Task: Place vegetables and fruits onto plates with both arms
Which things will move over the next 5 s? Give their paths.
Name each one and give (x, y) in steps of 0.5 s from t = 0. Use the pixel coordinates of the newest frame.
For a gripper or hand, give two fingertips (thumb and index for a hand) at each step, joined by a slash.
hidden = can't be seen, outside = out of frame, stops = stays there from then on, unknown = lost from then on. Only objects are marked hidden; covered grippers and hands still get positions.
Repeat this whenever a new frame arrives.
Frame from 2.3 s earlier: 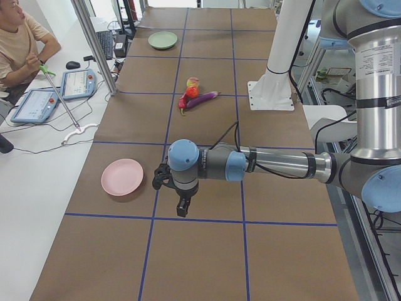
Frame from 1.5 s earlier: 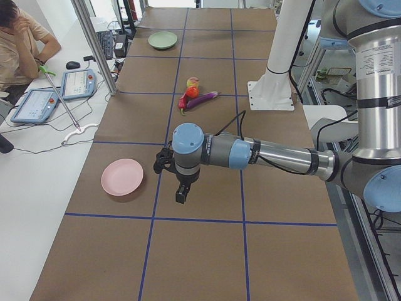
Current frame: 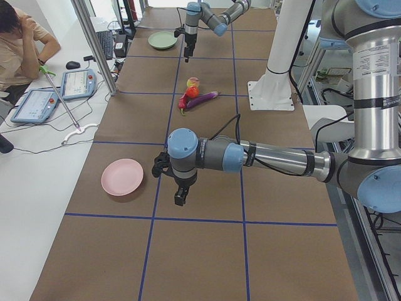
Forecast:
yellow-pink peach: (193, 83) (193, 83) (193, 83) (193, 83) (193, 83) (193, 83) (193, 83) (192, 80) (184, 71) (176, 57) (171, 42)
seated person's hand: (22, 21)/(24, 16) (18, 23)/(20, 16) (14, 24)/(16, 16) (11, 26)/(13, 16) (10, 25)/(13, 16) (10, 25)/(13, 16) (9, 25)/(13, 16) (9, 25)/(13, 16) (9, 25)/(12, 15) stops
robot's right gripper: (187, 62)/(191, 57) (182, 78)/(189, 73) (183, 85)/(190, 78) (185, 84)/(191, 75) (186, 85)/(192, 76) (189, 87)/(194, 79) (190, 88)/(195, 80) (191, 85)/(195, 78) (183, 74)/(185, 67) (174, 61)/(175, 55) (170, 46)/(168, 39)

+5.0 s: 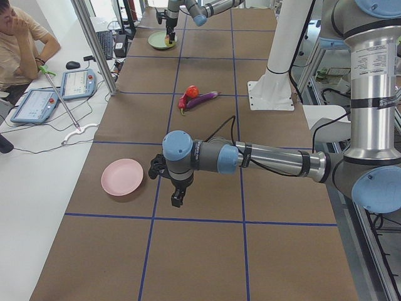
round red fruit: (192, 92) (192, 92) (192, 92) (192, 92) (192, 92) (192, 92) (192, 92) (192, 92) (192, 92) (185, 82) (176, 72)
robot's right gripper: (170, 45)/(168, 38) (166, 40)/(163, 34) (167, 41)/(164, 35) (166, 43)/(164, 37) (167, 55)/(169, 51) (179, 68)/(182, 62) (190, 82)/(195, 74) (191, 92)/(196, 83) (190, 96)/(194, 88) (191, 97)/(195, 89) (184, 89)/(188, 82)

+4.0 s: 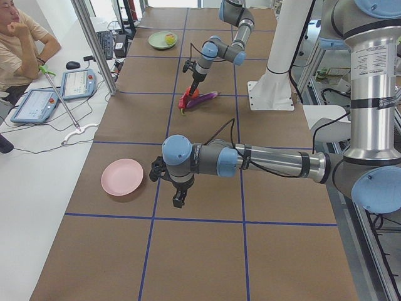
round red fruit: (192, 92) (184, 82) (176, 72) (168, 62) (162, 52) (156, 42) (157, 39) stops
seated person's hand: (9, 27)/(13, 22) (9, 26)/(12, 19) (8, 24)/(12, 17) stops
robot's left gripper: (182, 203)/(190, 182) (181, 204)/(189, 183) (180, 204)/(188, 183) (180, 204)/(188, 183) (180, 203)/(188, 183) (180, 203)/(188, 182) (181, 201)/(188, 180) (180, 200)/(188, 180) (156, 180)/(167, 161) (149, 156)/(157, 140) (161, 136)/(166, 122)
robot's right gripper: (190, 96)/(194, 88) (191, 97)/(195, 89) (184, 88)/(187, 82) (167, 65)/(169, 59) (157, 50)/(158, 44) (155, 43)/(156, 37) (154, 42)/(155, 35) (155, 40)/(156, 33) (159, 31)/(160, 26) (174, 21)/(175, 17) (188, 11)/(188, 6)

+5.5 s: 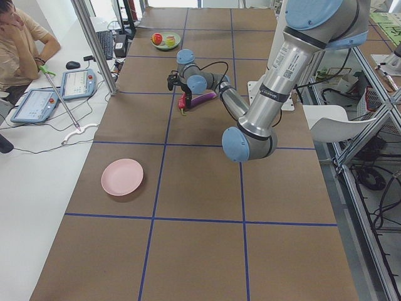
purple eggplant: (202, 99) (202, 99) (201, 98) (199, 95) (197, 92) (175, 116) (154, 141) (132, 166) (131, 174) stops
robot's left gripper: (189, 109)/(190, 96) (202, 104)/(197, 94) (202, 104)/(196, 96) (200, 104)/(197, 100) (195, 97)/(193, 93) (172, 106)/(173, 103) (144, 134)/(147, 130) (127, 169)/(132, 164) (124, 176)/(130, 169) (120, 162)/(130, 150) (142, 131)/(146, 117)

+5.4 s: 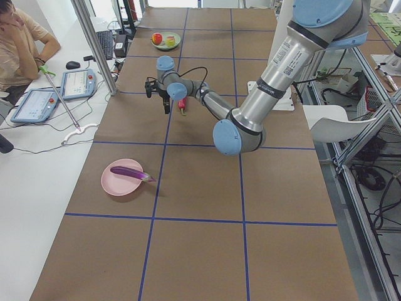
red chili pepper: (182, 102) (182, 102) (182, 102) (182, 102) (180, 101) (175, 99) (171, 97) (149, 112) (123, 135) (121, 152) (120, 168)
robot's left gripper: (166, 114)/(165, 101) (183, 100)/(174, 91) (185, 101)/(175, 95) (186, 103)/(176, 97) (188, 105)/(178, 98) (183, 103)/(179, 100) (174, 97)/(171, 95) (151, 109)/(151, 107) (124, 135)/(127, 132) (111, 164)/(114, 161) (112, 179)/(116, 176)

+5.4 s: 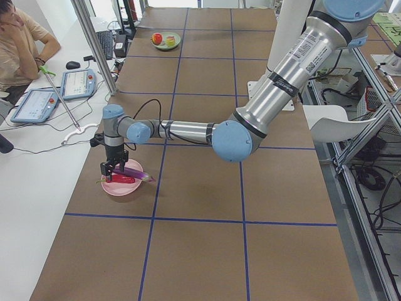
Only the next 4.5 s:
seated person's hand: (7, 23)/(12, 14) (7, 23)/(12, 14) (7, 23)/(12, 14) (7, 23)/(12, 15) (5, 25)/(10, 19) (4, 27)/(9, 24) (3, 27)/(8, 24) stops
robot's left gripper: (111, 180)/(122, 172) (112, 174)/(125, 162) (127, 179)/(137, 163) (164, 197)/(172, 178) (187, 218)/(192, 195) (189, 217)/(193, 194) (193, 216)/(197, 192) stops

